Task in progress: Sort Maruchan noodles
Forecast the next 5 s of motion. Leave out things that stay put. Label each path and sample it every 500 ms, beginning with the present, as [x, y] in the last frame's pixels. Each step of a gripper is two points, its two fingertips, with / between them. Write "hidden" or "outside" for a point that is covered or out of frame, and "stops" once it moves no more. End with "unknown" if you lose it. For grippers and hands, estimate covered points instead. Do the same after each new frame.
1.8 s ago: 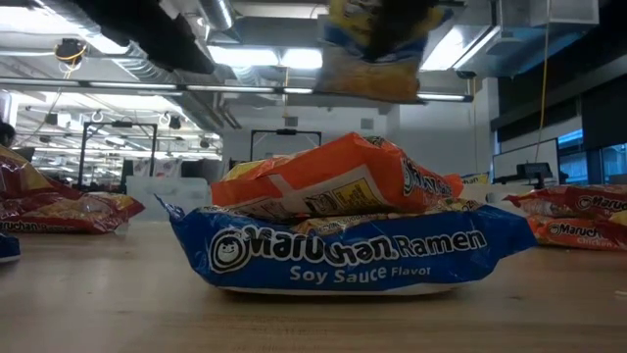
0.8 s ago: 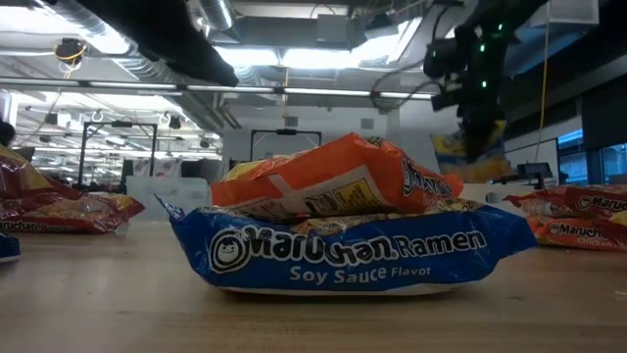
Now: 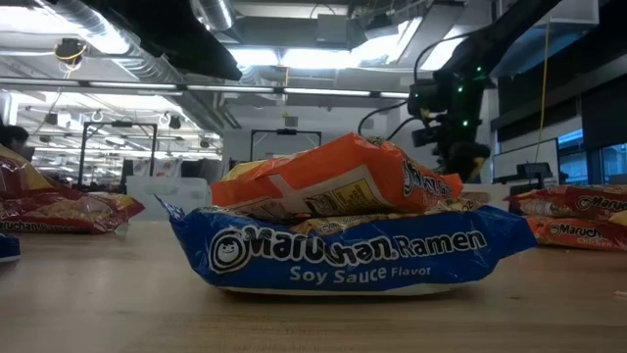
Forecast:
red beef ramen packet: [8, 176] [8, 176] [8, 176] [8, 176] [8, 176] [8, 176] [8, 176] [8, 176] [10, 185] [12, 195] [15, 206]
robot's left gripper: [242, 77]/[237, 67] [244, 73]/[239, 63] [244, 72]/[239, 61] [245, 70]/[240, 58] [245, 67]/[239, 54] [245, 68]/[239, 54] [245, 68]/[239, 55] [247, 81]/[236, 62] [171, 45]/outside outside outside
robot's right gripper: [448, 197]/[446, 196] [443, 200]/[441, 199] [450, 197]/[448, 191] [448, 197]/[445, 192] [443, 193]/[441, 186] [435, 189]/[435, 182] [421, 155]/[422, 151] [387, 101]/[382, 108] outside/[337, 26] outside/[312, 33] [316, 8]/[310, 46]

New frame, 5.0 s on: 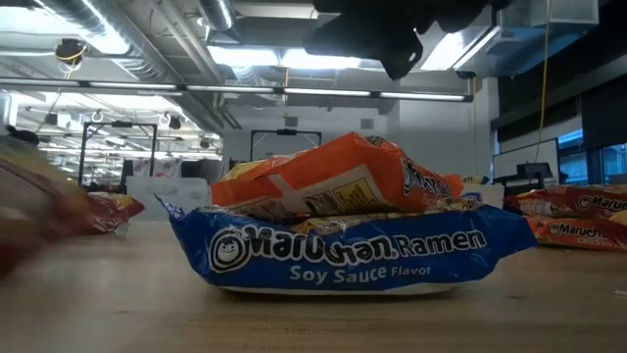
blue soy sauce ramen packet: hidden hidden hidden hidden hidden hidden hidden hidden [78, 24] [102, 21] [142, 15]
blue soy sauce ramen packet: [348, 248] [348, 248] [348, 248] [348, 248] [400, 249] [413, 249] [425, 250] [433, 250] stops
orange chicken ramen packet: [336, 182] [336, 182] [336, 182] [336, 182] [362, 183] [373, 184] [384, 185] [390, 185] stops
red beef ramen packet: [15, 206] [54, 228] [54, 228] [64, 228] [106, 227] [114, 231] [122, 234] stops
robot's right gripper: [316, 8]/[310, 46] [320, 39]/[315, 69] [310, 108]/[308, 123] [293, 74]/[291, 96] [287, 63]/[287, 87] [287, 64]/[287, 88] [272, 30]/[275, 61] [260, 38]/[269, 80] [243, 57]/[258, 109] [158, 18]/[187, 85] outside/[137, 13]

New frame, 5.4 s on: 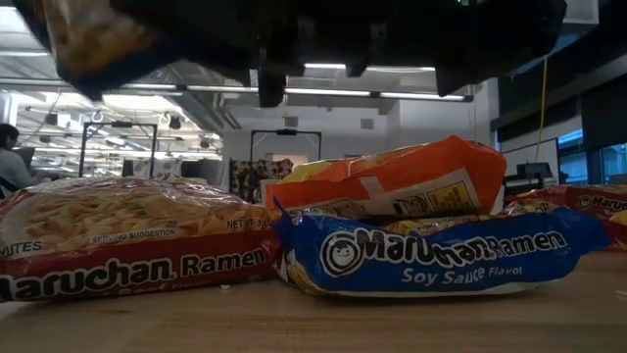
blue soy sauce ramen packet: [127, 24] [145, 62] [175, 32] [173, 25] [162, 25] [164, 15] [166, 4] [169, 26] [181, 48] [207, 44] [211, 47]
robot's left gripper: outside outside [60, 39]/[35, 4] [82, 41]/outside [109, 9]/outside outside outside outside [141, 71]/[123, 59] [165, 67]/[152, 54] [163, 67]/[149, 52]
robot's right gripper: [119, 5]/[132, 25] [185, 75]/[195, 84] [228, 1]/[232, 17] [234, 20]/[238, 34] [206, 6]/[213, 22] outside outside outside/[284, 45] outside outside/[205, 25] outside/[195, 36]

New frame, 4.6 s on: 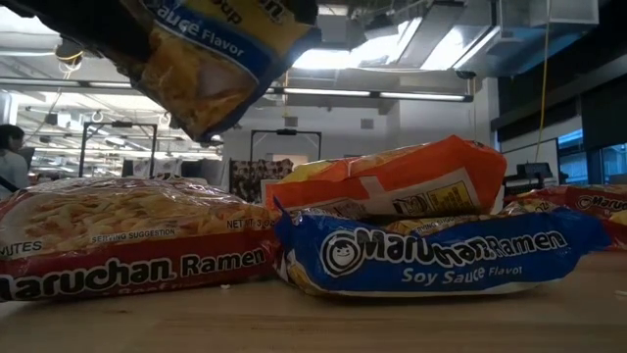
blue soy sauce ramen packet: [211, 44] [211, 48] [228, 23] [269, 25] [347, 72] [433, 127] hidden hidden hidden hidden hidden
robot's left gripper: [166, 67]/[153, 54] [162, 67]/[147, 53] outside outside [142, 76]/[131, 74] [176, 120]/[167, 122] [199, 148]/[187, 142] [203, 144]/[192, 138] [206, 140]/[196, 132] [204, 138]/[193, 129] [206, 136]/[194, 126]
robot's right gripper: outside/[196, 20] [177, 1]/[190, 28] outside outside/[264, 5] [381, 79]/[381, 80] [435, 123]/[435, 122] [460, 156]/[459, 156] [463, 172]/[462, 171] [458, 195]/[457, 195] [454, 193]/[452, 188] [453, 184]/[451, 176]

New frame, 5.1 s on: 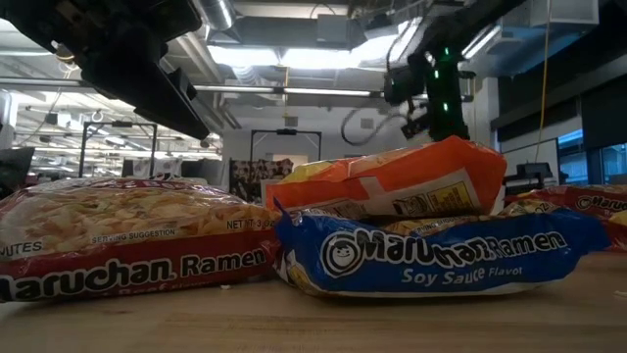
blue soy sauce ramen packet: [433, 250] [433, 250] [433, 250] [432, 250] [430, 250] [390, 247] [361, 245] [359, 244] [357, 246] [373, 258] [314, 265]
orange chicken ramen packet: [390, 185] [390, 185] [390, 185] [390, 185] [390, 185] [359, 187] [325, 188] [316, 188] [309, 189] [307, 209] [299, 227]
red beef ramen packet: [123, 237] [123, 237] [123, 237] [94, 234] [56, 230] [41, 228] [41, 228] [41, 228] [41, 231] [28, 234] [17, 231]
robot's left gripper: [206, 136]/[195, 126] [214, 123]/[205, 109] [205, 81]/[185, 54] [81, 214]/[39, 198] [36, 90]/outside [197, 130]/[172, 107] [226, 183]/[206, 166] [222, 172]/[198, 150] [298, 230]/[294, 216] [302, 266]/[294, 253] [149, 194]/[74, 169]
robot's right gripper: [451, 175]/[449, 168] [416, 96]/[416, 100] [401, 19]/[392, 43] [454, 125]/[441, 140] [498, 117]/[475, 140] [535, 197]/[499, 205] [326, 143]/[340, 150] [386, 105]/[387, 125] [378, 170]/[388, 176] [281, 170]/[301, 173] [384, 76]/[392, 97]

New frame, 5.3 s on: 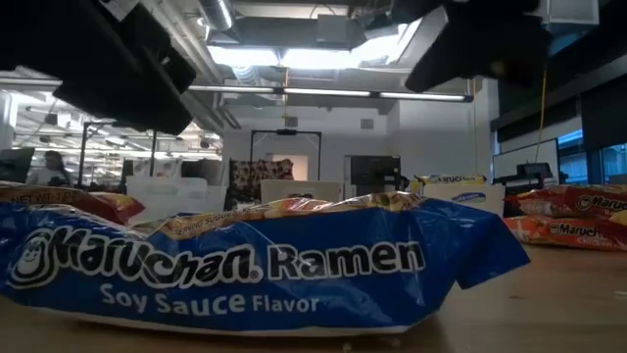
blue soy sauce ramen packet: [245, 265] [245, 265] [276, 270] [309, 259] [330, 241] [325, 231] [316, 193] [323, 87] [340, 5] [395, 21] [402, 47]
robot's left gripper: [174, 126]/[120, 92] [183, 154]/[141, 138] [188, 250]/[151, 258] [209, 300]/[184, 318] [227, 282]/[205, 295] [238, 235]/[213, 237] [182, 18]/outside outside [246, 5]/outside [277, 24]/[279, 1] [288, 47]/[290, 25]
robot's right gripper: [399, 26]/[414, 85] [452, 92]/[481, 172] [417, 184]/[487, 298] [378, 220]/[452, 328] [307, 159]/[364, 263] [317, 177]/[345, 231] [295, 25]/[306, 99] outside outside outside/[388, 11] [401, 30]/[397, 45]

